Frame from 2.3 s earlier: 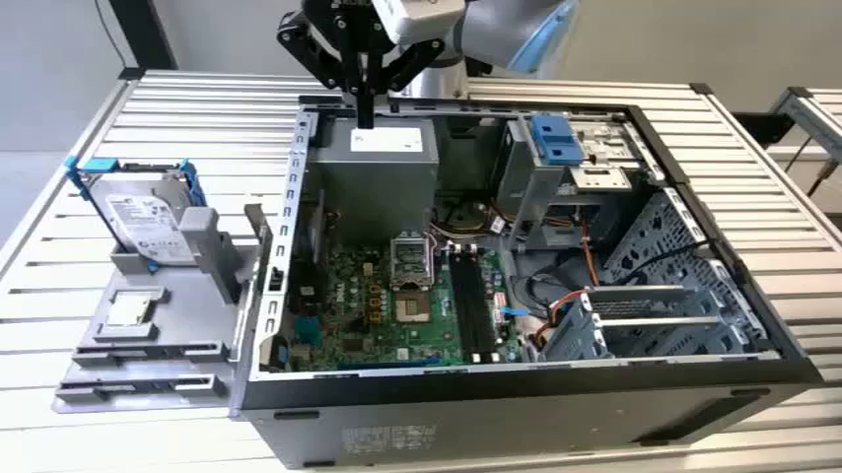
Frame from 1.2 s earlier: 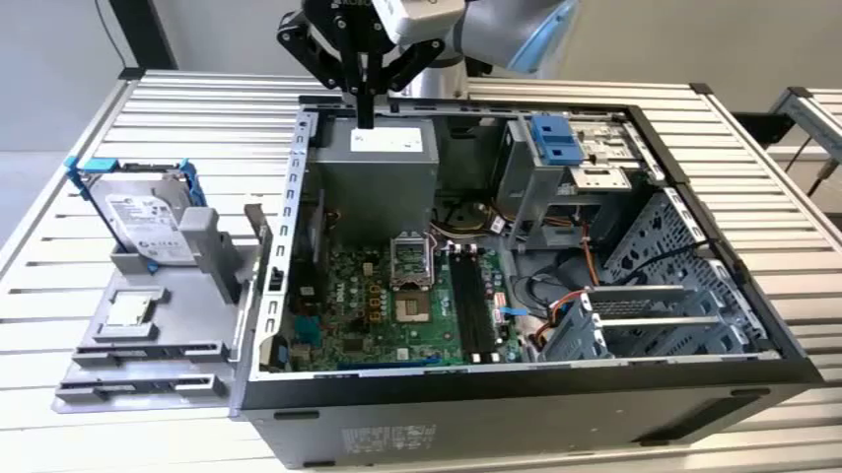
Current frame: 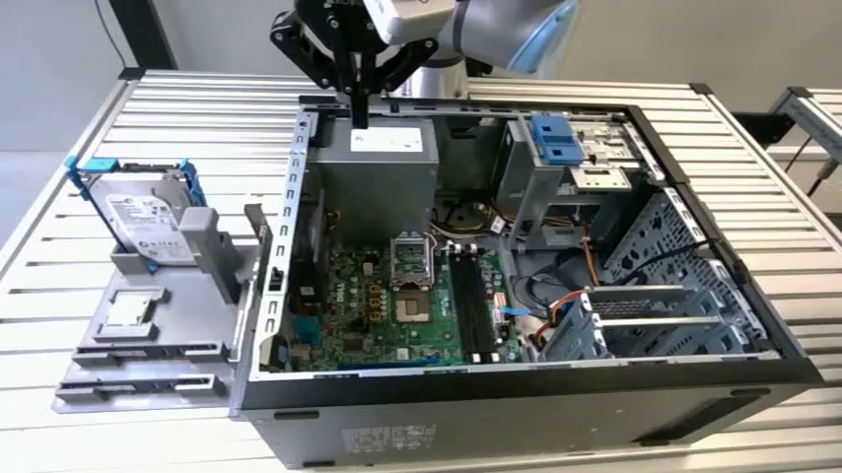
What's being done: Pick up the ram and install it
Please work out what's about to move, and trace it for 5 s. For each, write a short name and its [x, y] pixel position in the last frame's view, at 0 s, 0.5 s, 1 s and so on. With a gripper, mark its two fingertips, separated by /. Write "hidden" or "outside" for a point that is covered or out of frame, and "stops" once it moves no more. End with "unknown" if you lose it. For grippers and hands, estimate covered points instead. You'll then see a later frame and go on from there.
gripper: [359, 124]/[359, 124] [345, 124]/[345, 124] [330, 124]/[330, 124] [316, 124]/[316, 124] [304, 124]/[304, 124] [295, 124]/[295, 124] [288, 124]/[288, 124] [282, 124]/[282, 124] [277, 124]/[277, 124] [268, 124]/[268, 124] [258, 124]/[258, 124]

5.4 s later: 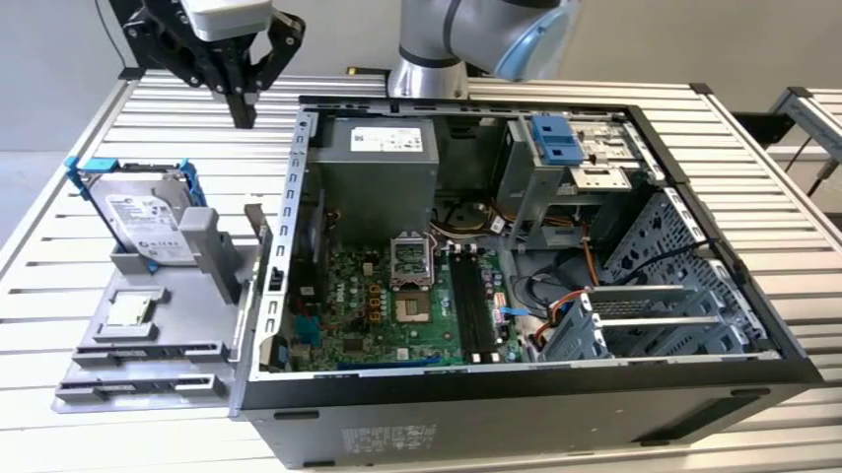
gripper: [243, 124]/[243, 124] [215, 124]/[215, 124] [187, 124]/[187, 124] [156, 124]/[156, 124] [131, 124]/[131, 124] [130, 125]/[130, 125] [118, 141]/[118, 141] [102, 160]/[102, 160] [85, 182]/[85, 182] [65, 207]/[65, 207] [47, 233]/[47, 233]

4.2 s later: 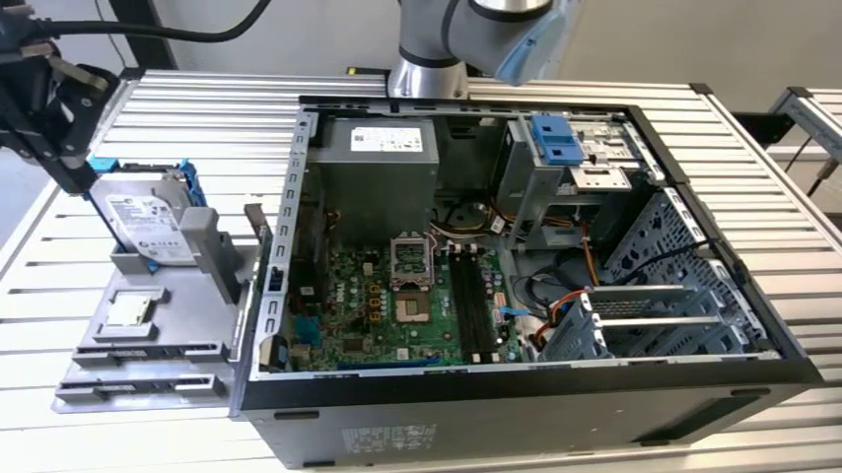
gripper: [77, 192]/[77, 192] [57, 218]/[57, 218] [45, 235]/[45, 235] stops

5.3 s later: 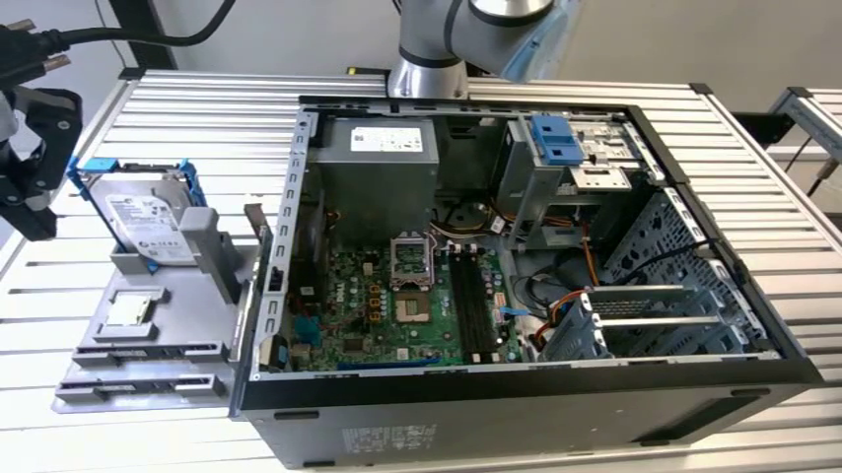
gripper: [40, 235]/[40, 235] [38, 235]/[38, 235] [36, 235]/[36, 235] [34, 235]/[34, 235] [33, 235]/[33, 235] [31, 236]/[31, 236] [29, 237]/[29, 237] [27, 238]/[27, 238] stops

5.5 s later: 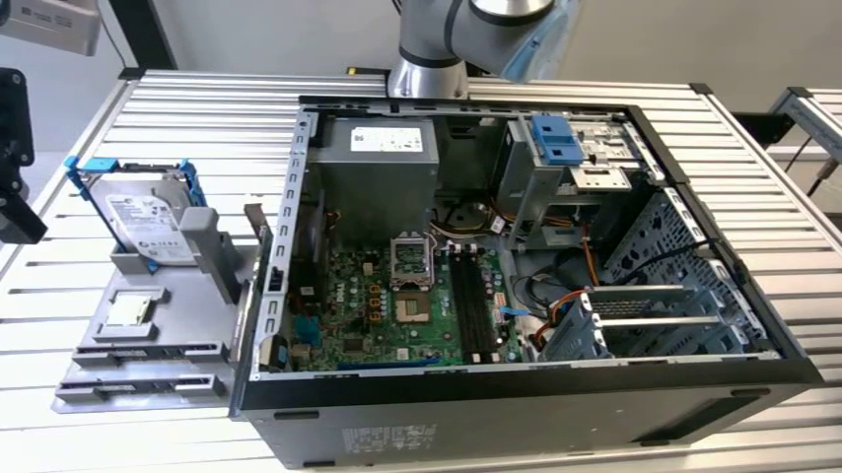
gripper: [21, 241]/[21, 241] [20, 243]/[20, 243] [21, 243]/[21, 243] [22, 243]/[22, 243] [37, 184]/outside [39, 185]/outside [48, 194]/outside stops

